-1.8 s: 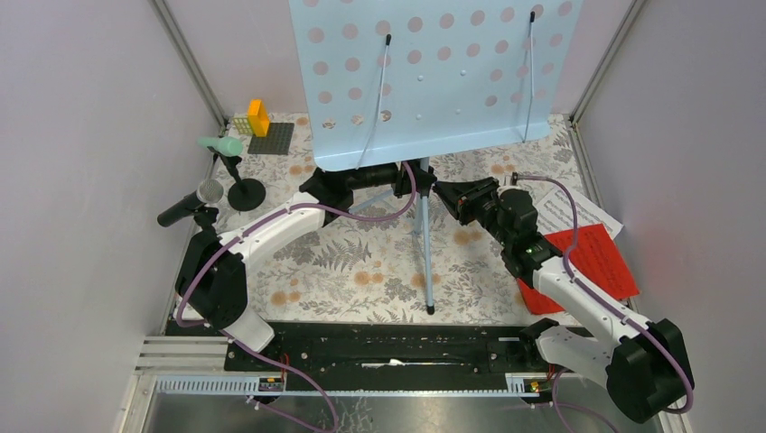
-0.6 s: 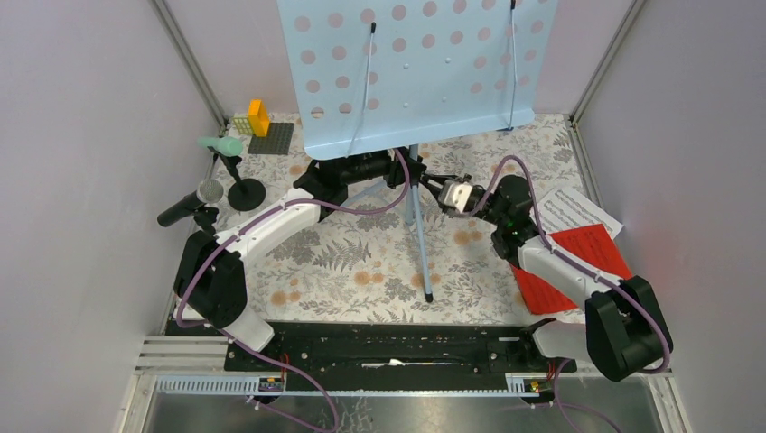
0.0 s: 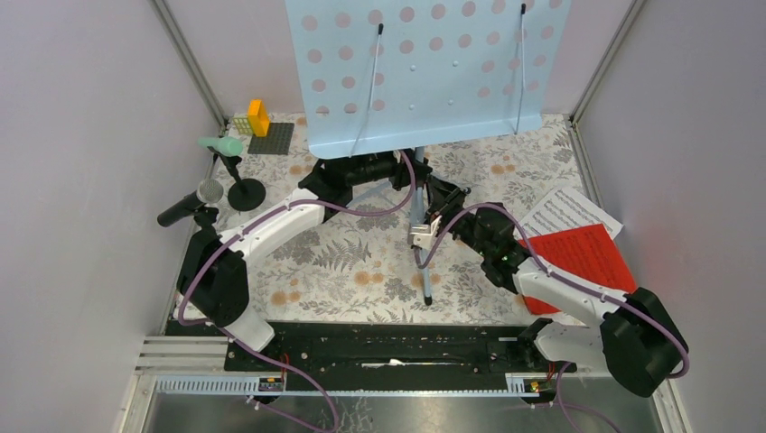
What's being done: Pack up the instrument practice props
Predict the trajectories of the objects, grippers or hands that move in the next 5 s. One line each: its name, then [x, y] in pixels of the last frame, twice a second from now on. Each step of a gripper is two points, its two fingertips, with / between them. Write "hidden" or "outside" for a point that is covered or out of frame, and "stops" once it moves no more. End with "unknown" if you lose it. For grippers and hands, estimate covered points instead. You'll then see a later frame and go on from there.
light blue music stand: [425, 102] [431, 104] [415, 106] [399, 108] [393, 109] [393, 109] [402, 111] [420, 121] [433, 133] [448, 136] [452, 135]
robot's left gripper: [430, 165]/[433, 170] [434, 168]/[437, 174] [414, 167]/[427, 193] [386, 160]/[407, 183] [366, 175]/[389, 195] [362, 188]/[381, 204] [370, 191]/[378, 198] [407, 209]/[411, 215] [423, 223]/[427, 228] [431, 228]/[433, 231] [431, 228]/[433, 231]
robot's right gripper: [428, 181]/[428, 177] [453, 205]/[478, 192] [436, 231]/[458, 223] [422, 239]/[442, 229] [413, 238]/[431, 227] [398, 233]/[410, 223] [404, 222]/[408, 220] [418, 217]/[422, 214] [427, 217]/[432, 213] [428, 225]/[447, 211] [424, 222]/[454, 204]

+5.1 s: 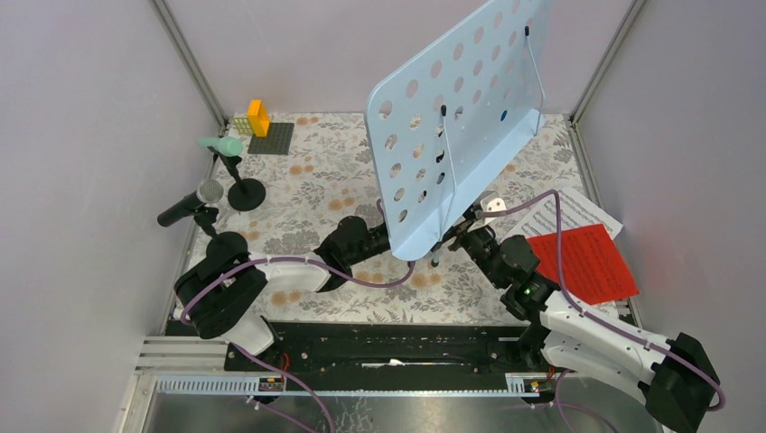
light blue music stand: [452, 135] [454, 135] [447, 127] [500, 110] [506, 117] [510, 121] [507, 125] [465, 126] [426, 128] [406, 131] [365, 135]
robot's left gripper: [431, 228]/[433, 231] [432, 228]/[434, 232] [420, 226]/[433, 245] [404, 242]/[424, 266] [419, 256]/[436, 277] [418, 267]/[430, 280] [421, 249]/[433, 259] [400, 256]/[413, 263] [391, 258]/[405, 261] [385, 265]/[398, 267] [379, 273]/[393, 274]
robot's right gripper: [421, 216]/[451, 199] [413, 209]/[440, 197] [412, 206]/[428, 197] [425, 198]/[442, 197] [425, 208]/[441, 210] [426, 211]/[442, 214] [440, 193]/[458, 199] [407, 198]/[425, 202] [388, 201]/[406, 202] [375, 207]/[394, 204] [356, 213]/[375, 203]

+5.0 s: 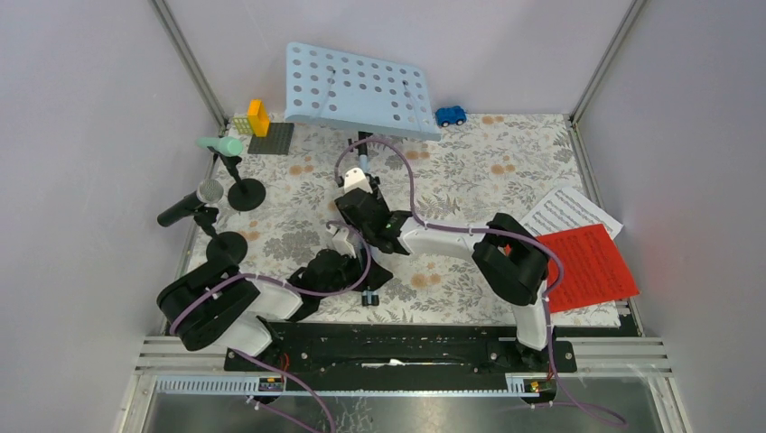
light blue music stand: [361, 135] [355, 161] [348, 180] [341, 183] stops
black microphone with silver head: [190, 203] [190, 203] [190, 203] [190, 203] [190, 203] [190, 203] [191, 202] [191, 195] [188, 183] [204, 176] [272, 169]
black round-base microphone stand: [221, 240] [221, 240] [221, 240] [221, 240] [221, 240] [221, 240] [222, 239] [223, 232] [225, 220] [239, 215] [298, 214]
robot's left gripper: [379, 273]/[393, 274] [370, 285]/[384, 283] [362, 282]/[383, 279] [318, 281]/[347, 270] [278, 265]/[305, 242] [236, 255]/[255, 224] [216, 255]/[235, 225] [196, 245]/[215, 215] [201, 220]/[208, 211] [214, 217]/[221, 212] [269, 192]/[278, 189]
robot's right gripper: [354, 213]/[373, 203] [349, 226]/[367, 217] [341, 223]/[355, 214] [343, 234]/[365, 220] [350, 233]/[375, 216] [368, 247]/[392, 229] [371, 253]/[394, 234] [372, 257]/[395, 237] [365, 253]/[388, 234] [367, 251]/[390, 232] [403, 229]/[432, 211]

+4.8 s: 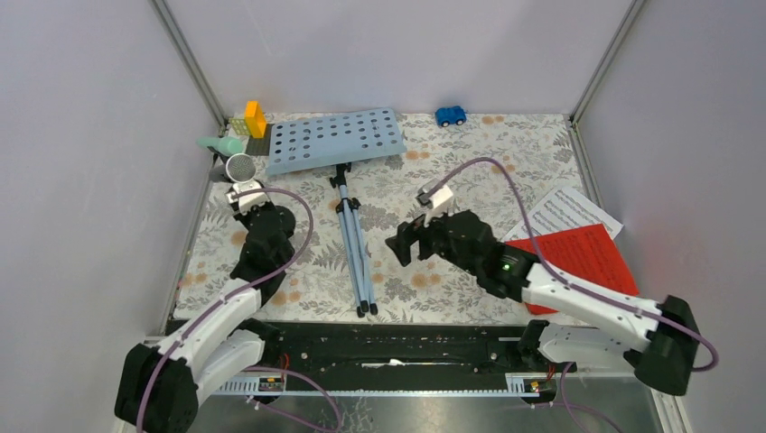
black microphone with silver head: [236, 170] [350, 169] [434, 213] [436, 230] [436, 237] [435, 236] [434, 236] [434, 236] [435, 236] [436, 233] [438, 231]
black round-base microphone stand: [267, 212] [367, 220] [430, 262] [432, 268] stops
robot's left gripper: [247, 199]/[255, 194] [365, 193]/[373, 196] [443, 242]/[446, 249] [443, 248]/[448, 265] [427, 251]/[437, 283] [410, 245]/[425, 277] [407, 225]/[430, 253] [420, 230]/[440, 257] [422, 233]/[441, 260] [425, 235]/[443, 261] [434, 245]/[437, 250]
robot's right gripper: [387, 239]/[413, 220] [440, 222]/[472, 208] [460, 227]/[494, 216] [460, 233]/[495, 220] [454, 254]/[483, 224] [430, 286]/[440, 245] [437, 278]/[452, 236] [436, 274]/[450, 233] [417, 253]/[427, 223] [421, 238]/[426, 221] [421, 239]/[427, 222]

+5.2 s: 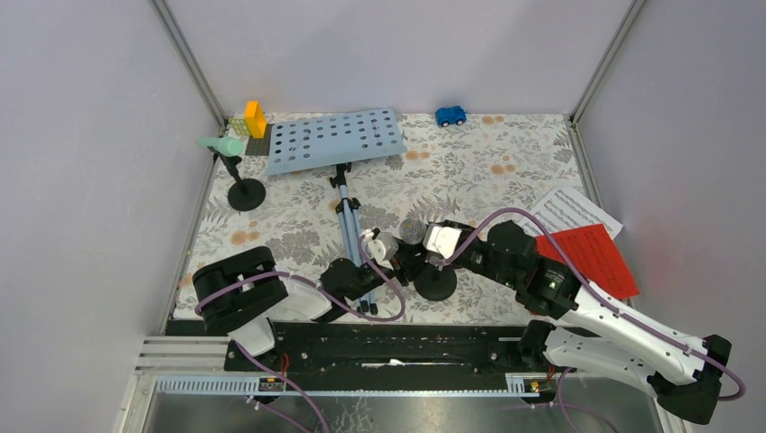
black microphone with silver head: [438, 231] [473, 196] [491, 191] [490, 180] [427, 148] [389, 178] [389, 211] [390, 234] [379, 236] [384, 235] [391, 235]
robot's left gripper: [433, 244]/[438, 252] [432, 245]/[438, 254] [424, 242]/[439, 264] [419, 241]/[436, 271] [376, 242]/[400, 260] [342, 248]/[369, 258] [327, 246]/[356, 252] [325, 249]/[354, 253] [325, 249]/[355, 253] stops
robot's right gripper: [422, 239]/[428, 222] [459, 186]/[475, 175] [486, 184]/[503, 181] [481, 154]/[498, 151] [402, 135]/[416, 132] [376, 168]/[387, 167] [383, 214]/[394, 216] [379, 215]/[394, 218] [382, 211]/[402, 213] [447, 185]/[476, 184] [455, 258]/[479, 253]

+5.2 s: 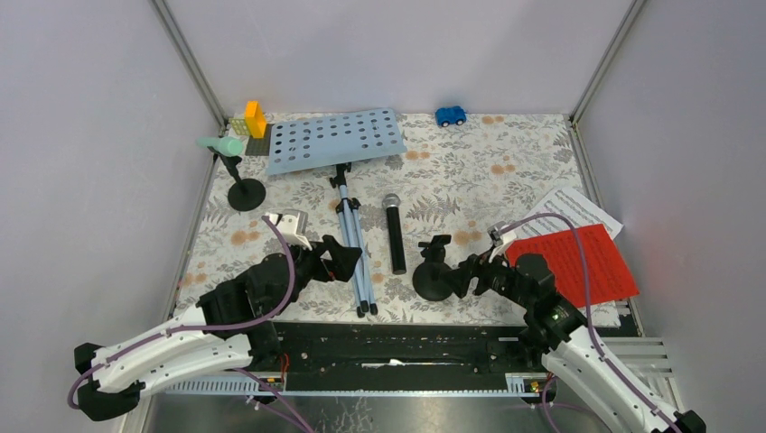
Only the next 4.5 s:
black round-base microphone stand: [434, 272] [433, 271] [441, 254] [468, 193] [485, 165] [490, 160] stops
robot's left gripper: [329, 244]/[361, 248] [330, 244]/[361, 248] [331, 243]/[363, 248] [335, 245]/[367, 250] [335, 252]/[365, 253] [329, 257]/[363, 254] [278, 219]/[306, 200] [227, 149]/[252, 115] [204, 148]/[232, 115] [194, 166]/[228, 139]
robot's right gripper: [439, 274]/[458, 264] [429, 266]/[441, 252] [440, 244]/[445, 239] [469, 176]/[477, 175] [488, 142]/[511, 143] [481, 176]/[511, 179] [454, 214]/[480, 210] [456, 225]/[482, 228] [452, 229]/[477, 232] [388, 245]/[407, 225]

